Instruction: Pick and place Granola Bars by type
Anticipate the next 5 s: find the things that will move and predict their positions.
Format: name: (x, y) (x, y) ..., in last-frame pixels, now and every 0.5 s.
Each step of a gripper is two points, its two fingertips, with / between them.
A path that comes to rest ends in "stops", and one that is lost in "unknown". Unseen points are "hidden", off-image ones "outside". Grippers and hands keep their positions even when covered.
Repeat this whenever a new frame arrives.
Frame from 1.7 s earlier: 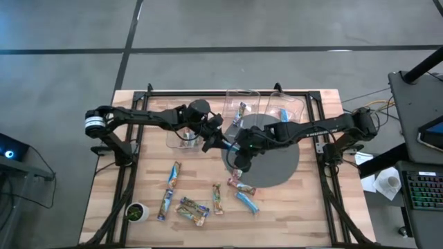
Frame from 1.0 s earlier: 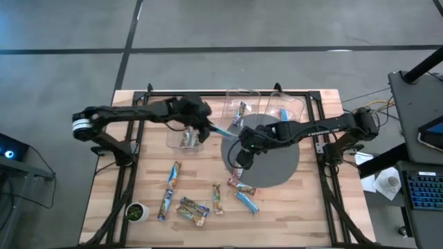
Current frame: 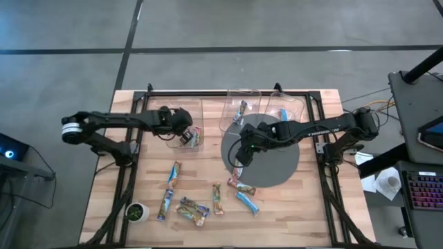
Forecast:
pink granola bar: (242, 186) (242, 186) (242, 186) (242, 186) (242, 186) (241, 186) (240, 185) (240, 172) (229, 146) (228, 141) (230, 142)
robot's left gripper: (182, 124)/(183, 125) (184, 118)/(188, 123) (187, 117)/(190, 122) (187, 118)/(189, 123) (186, 119)/(189, 124) (186, 120)/(189, 124) (186, 120)/(189, 124) (193, 126)/(195, 130) (206, 131)/(206, 137) (215, 140)/(214, 145) (216, 136)/(215, 141)
robot's right gripper: (240, 149)/(246, 141) (240, 151)/(247, 143) (250, 164)/(256, 155) (257, 185)/(260, 175) (253, 193)/(257, 184) (248, 195)/(252, 185) (250, 191)/(250, 190) (248, 176)/(248, 176) (235, 150)/(235, 150) (233, 147)/(234, 146) (238, 148)/(238, 147)

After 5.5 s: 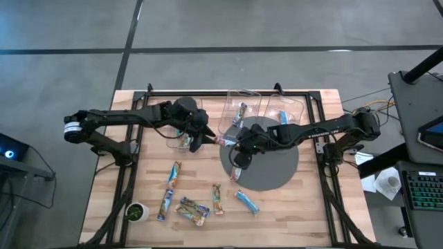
pink granola bar: (228, 142) (228, 143) (221, 139) (213, 135) (202, 130) (187, 124) hidden (185, 124) stops
robot's left gripper: (215, 136)/(214, 141) (220, 140)/(220, 144) (219, 142)/(219, 144) (214, 140)/(214, 141) (183, 112)/(184, 112) (186, 122)/(187, 123) (183, 122)/(186, 126) stops
robot's right gripper: (236, 148)/(236, 148) (234, 148)/(235, 147) (234, 146)/(234, 146) (242, 150)/(245, 147) (247, 148)/(256, 142) (247, 148)/(256, 142) (248, 156)/(256, 150) (260, 171)/(268, 165) (274, 176)/(283, 174) (251, 169)/(260, 167) (237, 161)/(245, 159)

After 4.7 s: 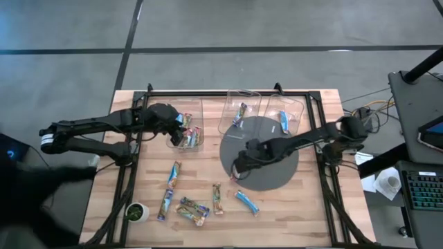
green and red granola bar: (237, 168) (237, 168) (233, 159) (228, 148) (218, 129) (212, 118) stops
robot's left gripper: (182, 124)/(185, 127) (182, 124)/(185, 128) (182, 124)/(185, 128) (183, 125)/(186, 129) (196, 130)/(198, 133) (205, 124)/(205, 126) (211, 125)/(211, 127) (208, 118)/(209, 121) (209, 116)/(211, 118) (212, 115)/(212, 118) (214, 119)/(214, 121)
robot's right gripper: (244, 165)/(253, 163) (235, 161)/(244, 159) (232, 164)/(238, 162) (231, 156)/(231, 156) (216, 124)/(216, 124) (213, 111)/(213, 111) stops

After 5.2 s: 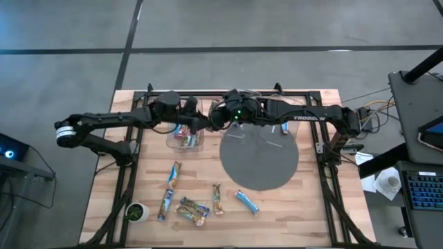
green and red granola bar: (211, 116) (196, 118) (188, 122) (189, 127) stops
light blue granola bar: (247, 203) (247, 203) (247, 203) (247, 203) (247, 203) (247, 203) (247, 203) (247, 202) (247, 202) (247, 201) (255, 172)
robot's left gripper: (213, 120)/(214, 121) (198, 119)/(199, 119) (186, 129)/(187, 129) (185, 128)/(189, 129) (185, 122)/(188, 125) (182, 127)/(184, 129) (183, 132)/(185, 135) stops
robot's right gripper: (214, 111)/(216, 110) (224, 117)/(231, 114) (225, 121)/(233, 117) (223, 121)/(232, 116) (230, 137)/(237, 131) (246, 175)/(253, 167) (248, 198)/(255, 191) (252, 205)/(258, 198) (251, 210)/(256, 202) (251, 208)/(256, 202) (248, 188)/(249, 187)

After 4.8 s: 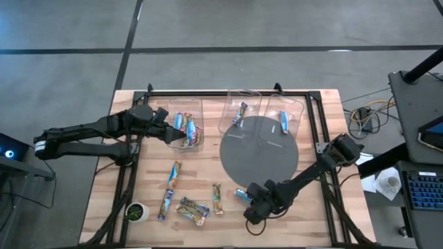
light blue granola bar: (247, 198) (267, 133) hidden hidden hidden (272, 131) (272, 131) (272, 131) (272, 131) (272, 131) hidden
robot's left gripper: (183, 132)/(185, 134) (184, 131)/(186, 133) (184, 131)/(186, 134) (185, 131)/(187, 134) (188, 145)/(191, 147) (186, 165)/(189, 166) (183, 170)/(186, 173) (181, 173)/(183, 178) (178, 170)/(180, 175) (174, 162)/(176, 167) (175, 158)/(177, 162)
robot's right gripper: (253, 203)/(253, 202) (264, 142)/(265, 143) (274, 128)/(279, 130) (251, 139)/(257, 135) (246, 165)/(251, 160) (230, 179)/(234, 174) (214, 195)/(221, 190) (211, 197)/(222, 191) (217, 194)/(222, 191) (233, 158)/(235, 158) (284, 118)/(285, 118)

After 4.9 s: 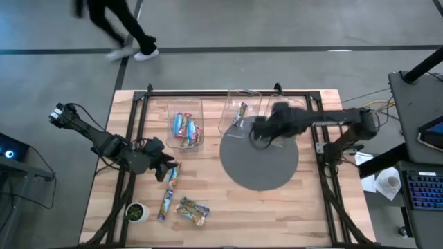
orange and blue granola bar: (174, 175) (174, 175) (174, 175) (174, 175) (174, 175) (174, 175) (173, 176) (173, 178) (178, 179) (188, 178) (198, 176)
robot's left gripper: (174, 159)/(177, 164) (175, 151)/(178, 154) (175, 150)/(178, 153) (176, 152)/(179, 155) (171, 164)/(174, 168) (167, 167)/(172, 170) (172, 177)/(177, 179) (171, 181)/(176, 184) (175, 183)/(176, 184) (189, 179)/(189, 179) (196, 178)/(196, 178)
robot's right gripper: (276, 123)/(277, 123) (276, 119)/(279, 119) (264, 113)/(273, 112) (236, 149)/(243, 143) (220, 177)/(227, 171) (232, 167)/(240, 160) (235, 165)/(243, 158) (236, 165)/(243, 158) (235, 164)/(243, 157) (236, 163)/(243, 156) (222, 170)/(227, 161)

